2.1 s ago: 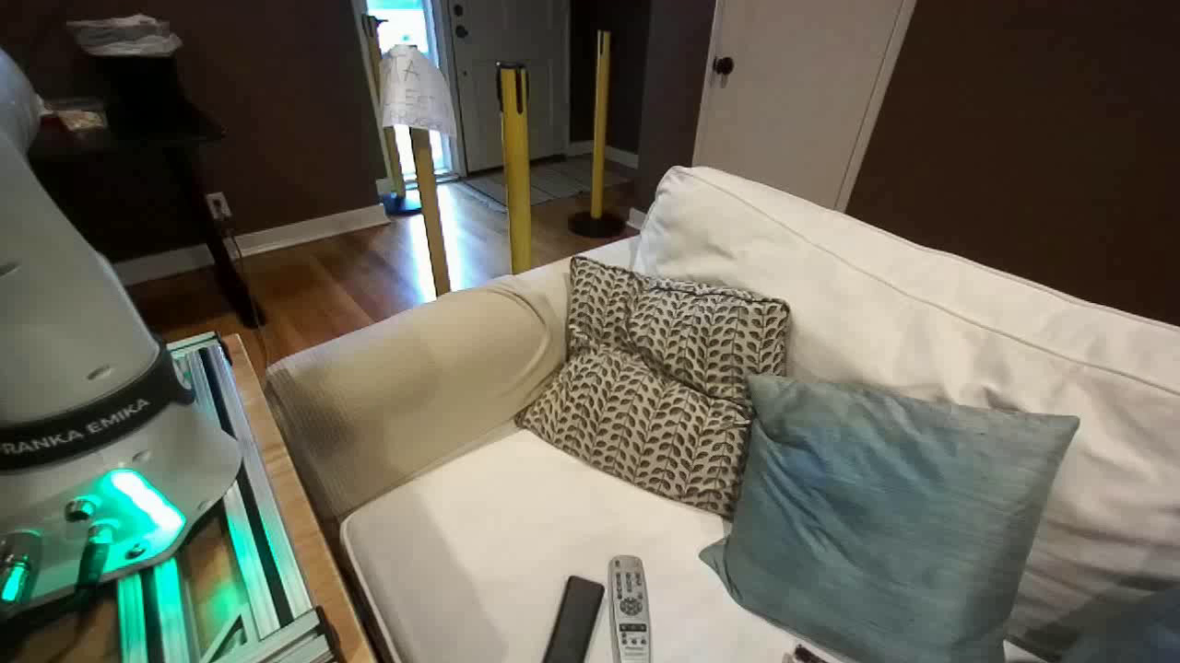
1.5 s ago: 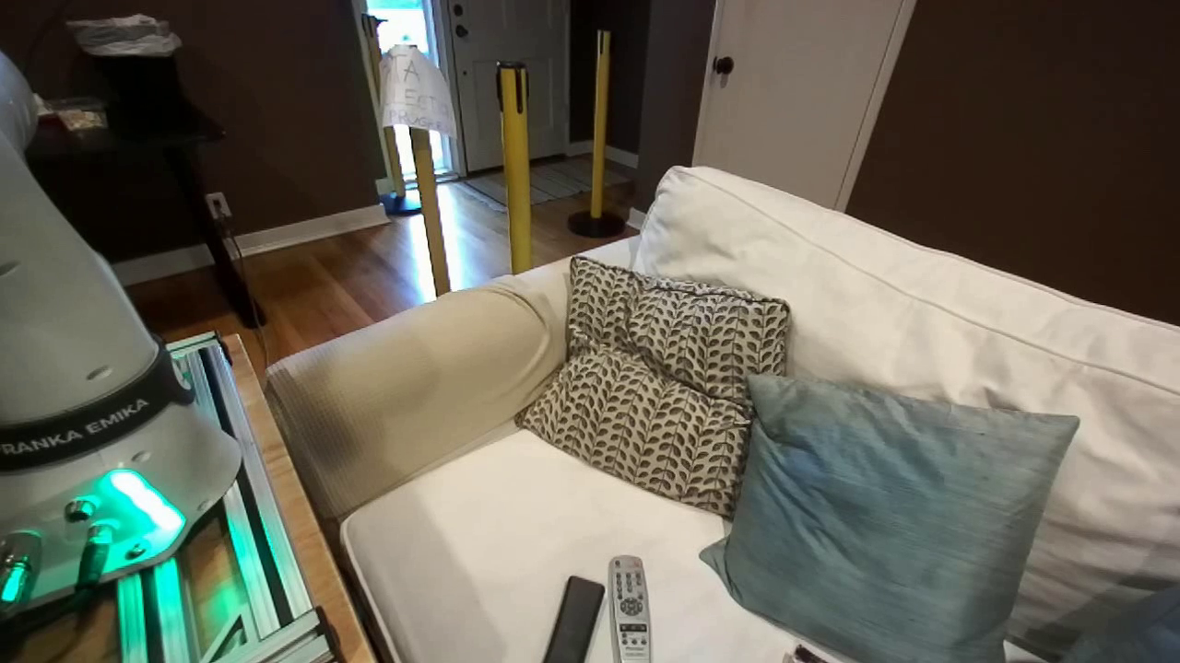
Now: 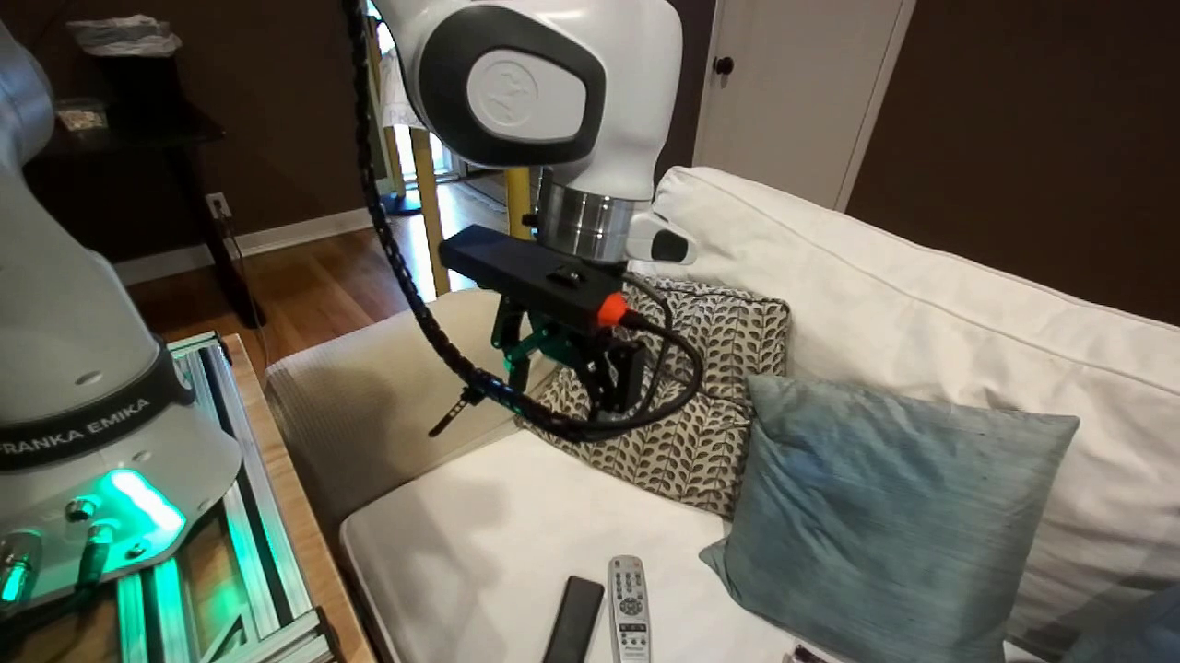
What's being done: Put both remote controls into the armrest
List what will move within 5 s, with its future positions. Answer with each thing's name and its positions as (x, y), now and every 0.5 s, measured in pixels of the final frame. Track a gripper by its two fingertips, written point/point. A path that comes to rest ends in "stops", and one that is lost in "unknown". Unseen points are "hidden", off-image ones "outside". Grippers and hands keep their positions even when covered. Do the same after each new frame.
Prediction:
gripper: (591, 433)/(520, 395) (590, 436)/(519, 397) (635, 449)/(561, 416) (669, 493)/(599, 466) (686, 497)/(615, 469) (684, 511)/(616, 485) (676, 561)/(611, 535) (684, 594)/(621, 568) (674, 612)/(613, 586) (669, 627)/(608, 600) (671, 634)/(610, 606)

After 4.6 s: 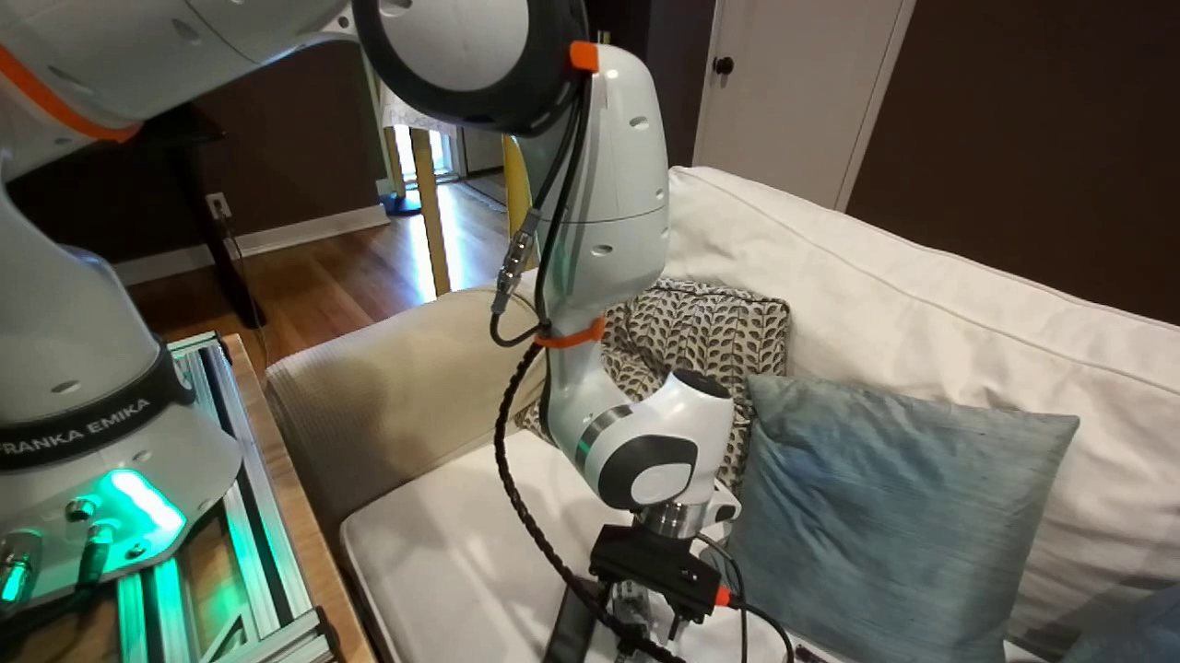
silver remote control: (631, 615) (632, 617) (634, 617) (633, 586) (625, 500) (616, 413) (595, 375) (580, 352) (566, 331) (549, 293) (525, 283)
gripper: (669, 630)/(608, 602) (671, 634)/(610, 606) (659, 630)/(619, 611) (659, 601)/(625, 588) (662, 502)/(629, 499) (629, 412)/(600, 416) (604, 372)/(578, 381) (604, 371)/(579, 381) (583, 337)/(563, 350) (558, 290)/(544, 305) (532, 279)/(520, 293)

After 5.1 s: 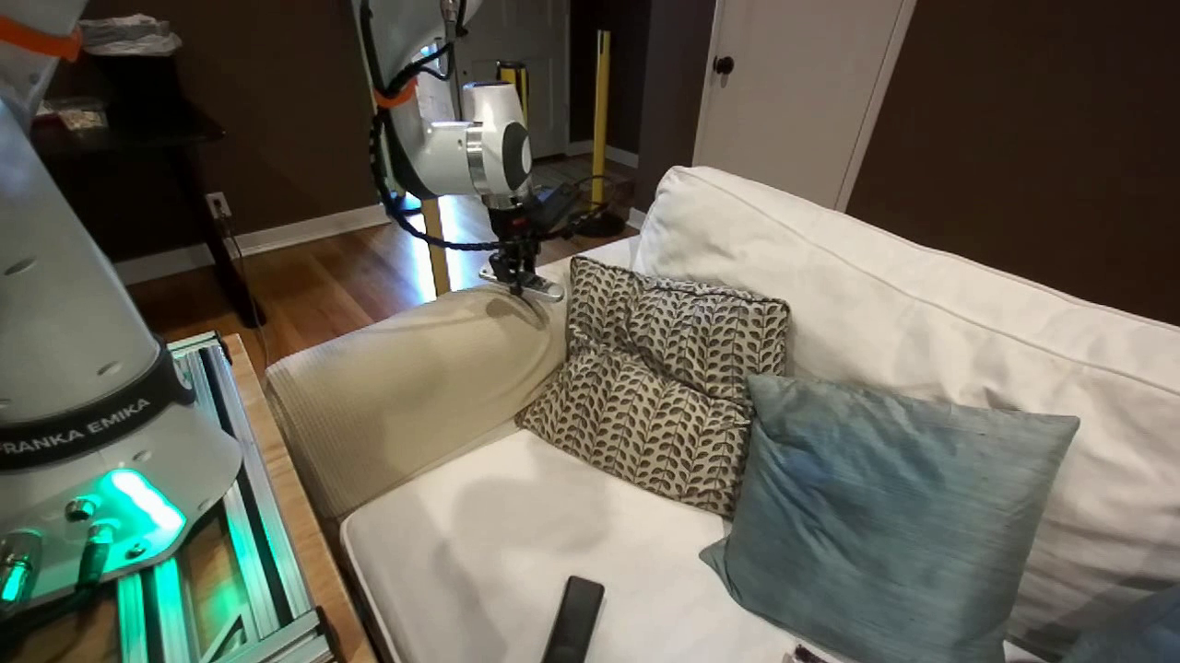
gripper: (530, 279)/(518, 293) (522, 278)/(507, 287) (525, 279)/(508, 286) (525, 282)/(507, 289) (525, 282)/(508, 288) (530, 278)/(503, 286) (545, 274)/(514, 284) (557, 279)/(523, 292) (549, 332)/(504, 346) (551, 393)/(495, 407) (551, 396)/(495, 409)

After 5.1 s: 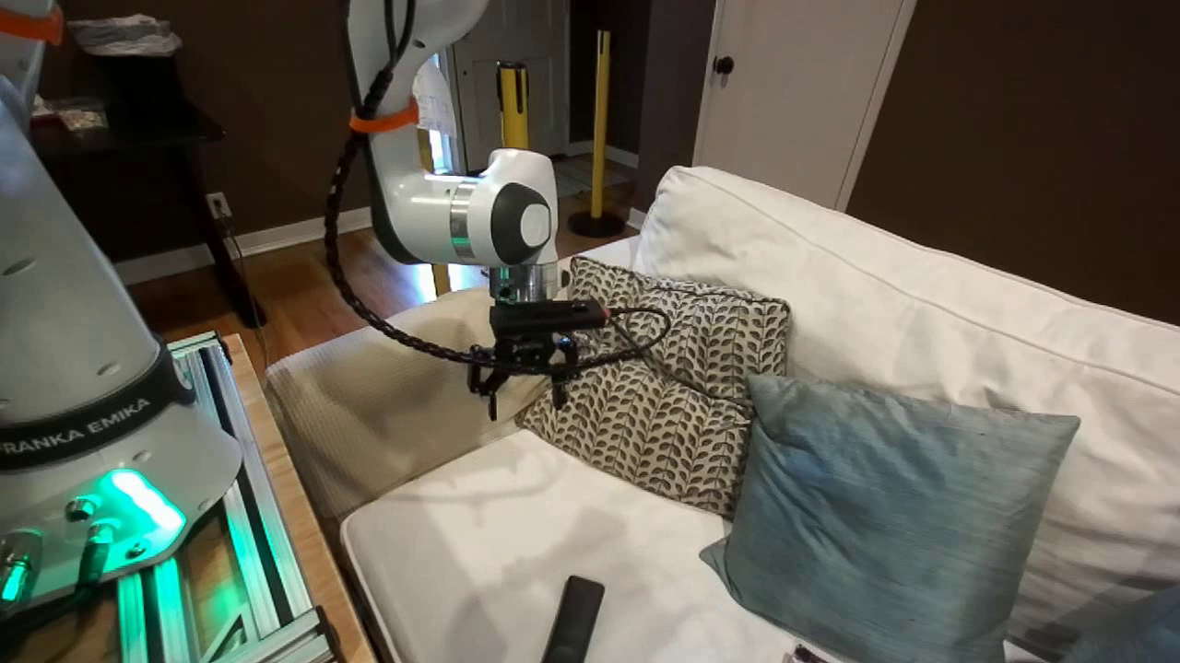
black remote control: (570, 639) (570, 639) (570, 639) (570, 639) (570, 639) (570, 639) (572, 639) (587, 577) (579, 501) (559, 418) (543, 366)
gripper: (554, 405)/(496, 416) (559, 479)/(493, 476) (570, 567)/(499, 554) (589, 616)/(518, 602) (602, 628)/(534, 615) (605, 635)/(551, 624) (595, 636)/(558, 628) (611, 574)/(575, 571) (596, 454)/(564, 460) (562, 387)/(533, 398) (545, 329)/(521, 343)

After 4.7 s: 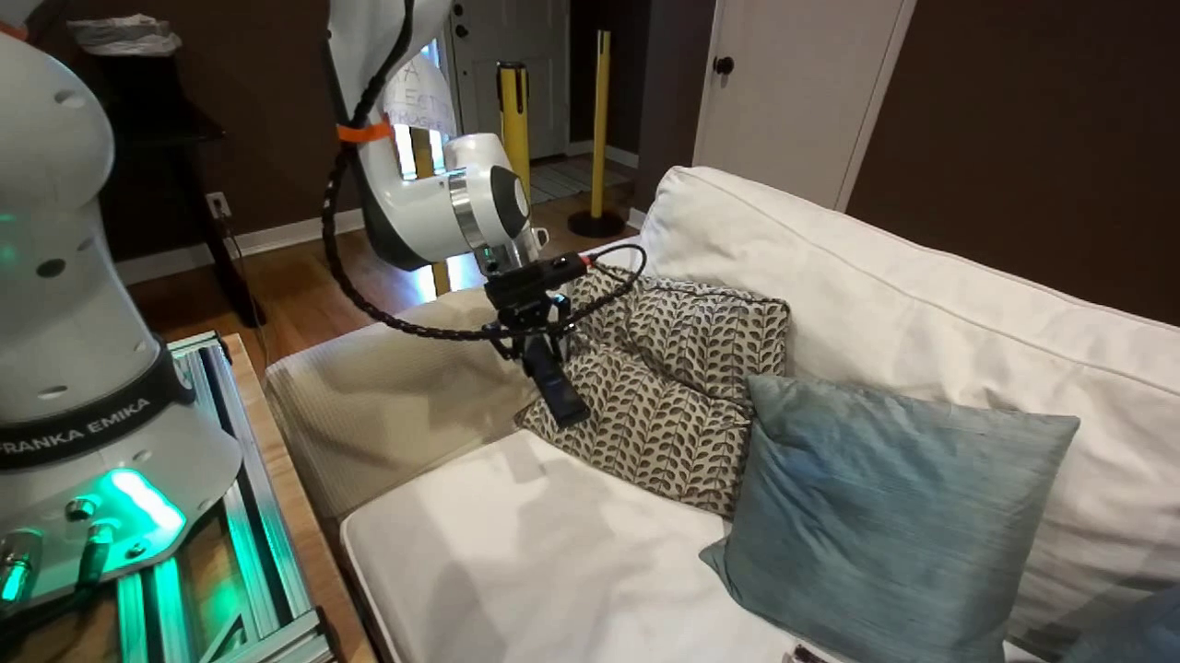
black remote control: (549, 379) (538, 354) (527, 329) (504, 311) (479, 295) stops
gripper: (556, 358)/(529, 371) (528, 311)/(506, 325) (526, 308)/(505, 322) (511, 283)/(492, 297) (475, 272)/(456, 286) (476, 281)/(457, 293) (483, 279)/(464, 290) (483, 278)/(454, 294) (484, 267)/(450, 285) (499, 252)/(458, 272) (504, 241)/(458, 260)

